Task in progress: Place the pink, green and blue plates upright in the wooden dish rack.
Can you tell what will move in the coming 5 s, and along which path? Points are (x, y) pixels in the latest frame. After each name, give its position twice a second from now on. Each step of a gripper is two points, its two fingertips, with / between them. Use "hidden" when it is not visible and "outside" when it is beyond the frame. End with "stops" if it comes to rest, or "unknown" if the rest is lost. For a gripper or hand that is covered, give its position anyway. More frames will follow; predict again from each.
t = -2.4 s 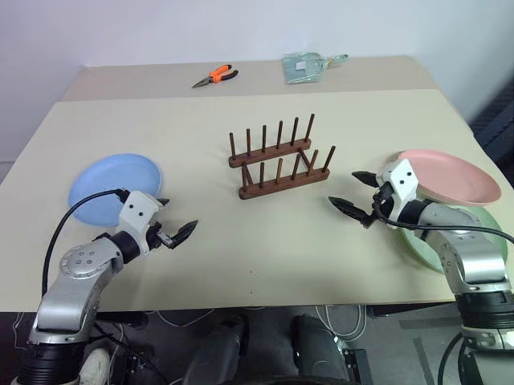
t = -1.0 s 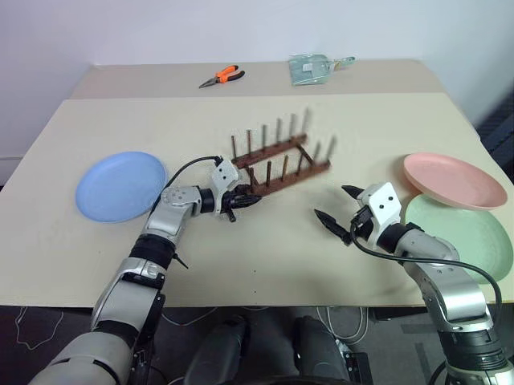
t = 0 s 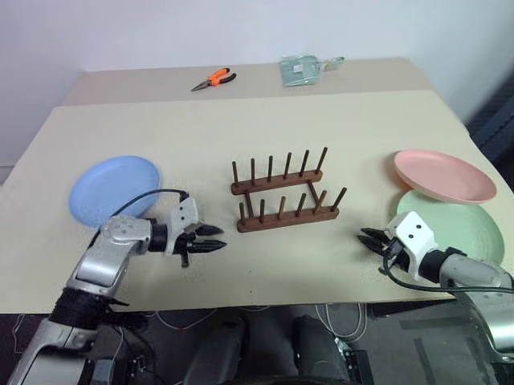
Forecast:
wooden dish rack: (285, 195) (290, 178) (291, 171) (290, 170) (289, 170) (286, 168) (289, 168) (287, 168) (286, 168) (285, 168) (278, 167)
pink plate: (445, 176) (447, 180) (449, 181) (450, 173) (395, 84) (350, 104) (339, 132) (335, 139) (333, 138) (331, 138) (321, 136)
green plate: (451, 232) (452, 236) (454, 238) (453, 236) (452, 234) (448, 232) (452, 235) (439, 180) (418, 92) (364, 49) (280, 112)
blue plate: (114, 191) (120, 190) (121, 189) (119, 191) (116, 191) (112, 191) (116, 189) (114, 191) (113, 191) (111, 192) (104, 196)
left gripper: (224, 231)/(227, 244) (254, 212)/(259, 218) (262, 210)/(268, 217) (279, 214)/(284, 222) (269, 208)/(274, 215) (261, 203)/(266, 211) (262, 203)/(268, 210) (256, 201)/(262, 208) (248, 196)/(253, 203) (236, 195)/(242, 202) (224, 201)/(233, 209)
right gripper: (357, 236)/(361, 229) (328, 211)/(332, 207) (383, 197)/(402, 172) (418, 192)/(429, 178) (380, 105)/(390, 102) (340, 116)/(349, 115) (367, 124)/(394, 116) (399, 119)/(426, 108) (399, 71)/(416, 57) (369, 22)/(381, 22) (281, 81)/(292, 79)

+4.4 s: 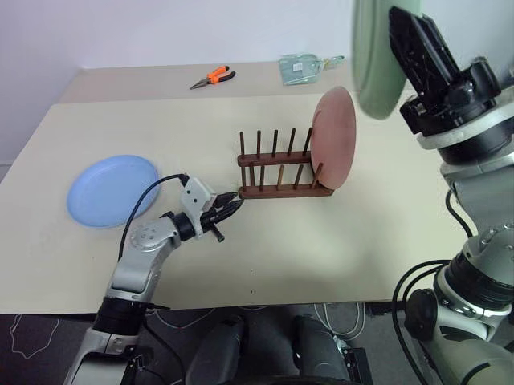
wooden dish rack: (287, 168) (278, 167) (278, 167) (278, 167) (278, 167) (281, 166) (272, 167) (266, 167) stops
pink plate: (333, 138) (321, 136) (321, 136) (322, 136) (323, 136) (328, 136) (318, 136) (310, 136) stops
green plate: (385, 34) (280, 109) (281, 126) (282, 139) (283, 139) (287, 138) (278, 138) (271, 138) stops
blue plate: (113, 191) (104, 196) (104, 196) (104, 196) (109, 188) (124, 162) (179, 120) (197, 88) (212, 82) (227, 108) (229, 138)
left gripper: (239, 193)/(244, 200) (228, 204)/(234, 210) (210, 189)/(228, 202) (153, 163)/(186, 170) (114, 182)/(131, 188) (86, 178)/(91, 183) (128, 126)/(133, 126) (63, 89)/(67, 82) (93, 139)/(110, 139) (169, 183)/(194, 191) (178, 186)/(203, 195)
right gripper: (391, 7)/(403, 6) (281, 82)/(290, 82) (282, 79)/(302, 69) (262, 99)/(298, 53) (239, 134)/(265, 84) (223, 167)/(239, 113) (209, 166)/(211, 142) (195, 152)/(192, 143) (207, 101)/(210, 98) (221, 90)/(228, 90) (213, 91)/(224, 92)

